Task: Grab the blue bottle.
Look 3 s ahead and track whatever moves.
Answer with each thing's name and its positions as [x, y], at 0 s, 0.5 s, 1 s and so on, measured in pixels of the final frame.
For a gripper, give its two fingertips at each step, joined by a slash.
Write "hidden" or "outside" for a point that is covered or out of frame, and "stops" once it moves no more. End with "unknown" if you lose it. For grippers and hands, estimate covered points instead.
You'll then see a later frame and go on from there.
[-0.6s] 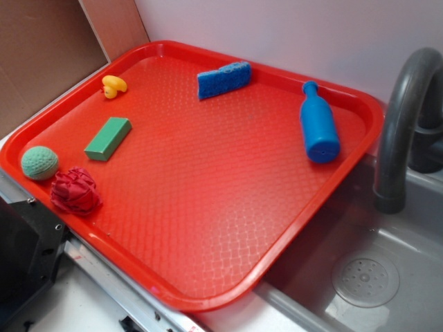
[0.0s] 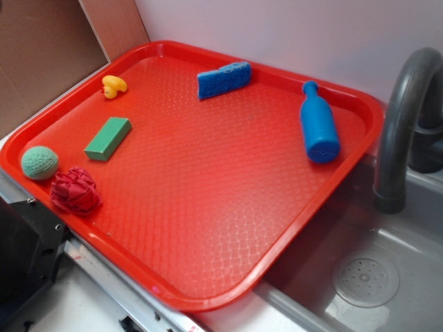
blue plastic bottle: [318, 126] [318, 126] [318, 126] [318, 126] [312, 128] [303, 131] [298, 133]
robot's right gripper: outside [39, 12]/outside [175, 54]/[240, 31] [266, 87]/[329, 65] [285, 120]/[343, 106] [292, 130]/[338, 120] [257, 112]/[303, 103]

